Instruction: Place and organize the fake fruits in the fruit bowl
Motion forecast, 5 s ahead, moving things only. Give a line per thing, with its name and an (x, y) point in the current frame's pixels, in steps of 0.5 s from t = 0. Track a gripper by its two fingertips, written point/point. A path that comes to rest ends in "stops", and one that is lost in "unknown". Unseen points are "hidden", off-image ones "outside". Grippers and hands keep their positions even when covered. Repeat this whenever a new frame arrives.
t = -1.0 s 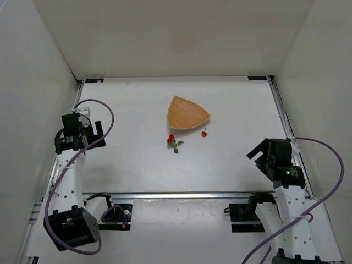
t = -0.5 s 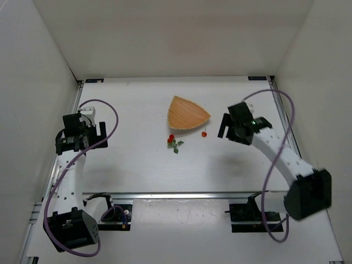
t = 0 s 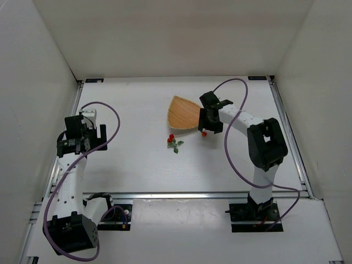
single red cherry with stem: (204, 134) (204, 134) (206, 133) (212, 131) (191, 113) hidden hidden hidden hidden hidden hidden
red berry sprig with green leaves: (174, 142) (174, 142) (174, 142) (174, 142) hidden hidden (178, 143) (179, 143) (181, 140) (186, 138) (195, 110)
robot's left gripper: (84, 145)/(104, 144) (85, 147)/(104, 146) (85, 145)/(105, 145) (102, 139)/(119, 148) (153, 137)/(162, 152) (165, 138)/(175, 151) (170, 143)/(177, 151) (172, 145)/(176, 149) (176, 147)/(176, 147) (180, 144)/(180, 144) (193, 112)/(193, 112)
robot's right gripper: (203, 131)/(214, 132) (202, 135)/(210, 136) (204, 134)/(208, 134) (210, 134)/(214, 134) (187, 108)/(191, 109) (188, 115)/(199, 117) (201, 113)/(213, 115) (202, 114)/(214, 117) (204, 115)/(215, 118) (206, 117)/(218, 120) (220, 114)/(231, 119)

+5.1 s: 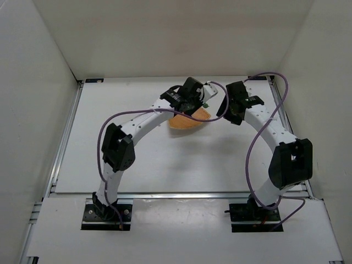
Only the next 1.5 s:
red berry sprig with green leaves: (197, 105) hidden (186, 116) (186, 116)
robot's left gripper: (191, 110)/(192, 111) (178, 108)/(189, 120) (95, 100)/(114, 102) (81, 138)/(99, 134)
robot's right gripper: (221, 116)/(231, 121) (225, 116)/(236, 122) (243, 130)/(259, 140) (246, 137)/(262, 147)

